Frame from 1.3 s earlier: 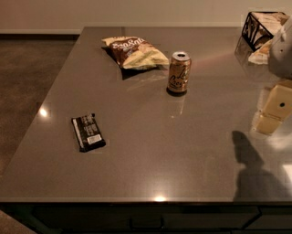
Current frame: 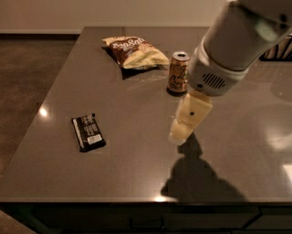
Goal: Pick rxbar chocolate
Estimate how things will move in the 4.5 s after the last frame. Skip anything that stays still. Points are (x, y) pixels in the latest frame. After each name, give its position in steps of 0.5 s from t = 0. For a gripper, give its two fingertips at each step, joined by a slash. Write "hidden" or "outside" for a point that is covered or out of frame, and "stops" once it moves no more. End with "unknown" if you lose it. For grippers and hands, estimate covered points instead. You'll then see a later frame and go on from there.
black RXBAR chocolate bar: (88, 133) (88, 133) (88, 133) (88, 133) (88, 133) (88, 133) (89, 132) (90, 131) (93, 126) (104, 102)
robot gripper: (175, 142)/(200, 76) (137, 141)/(178, 83) (105, 145)/(154, 92) (82, 149)/(130, 103) (72, 151)/(118, 112) (70, 151)/(109, 118) (77, 144)/(102, 123) (82, 140)/(98, 125) (85, 134)/(100, 119) (97, 109)/(109, 97)

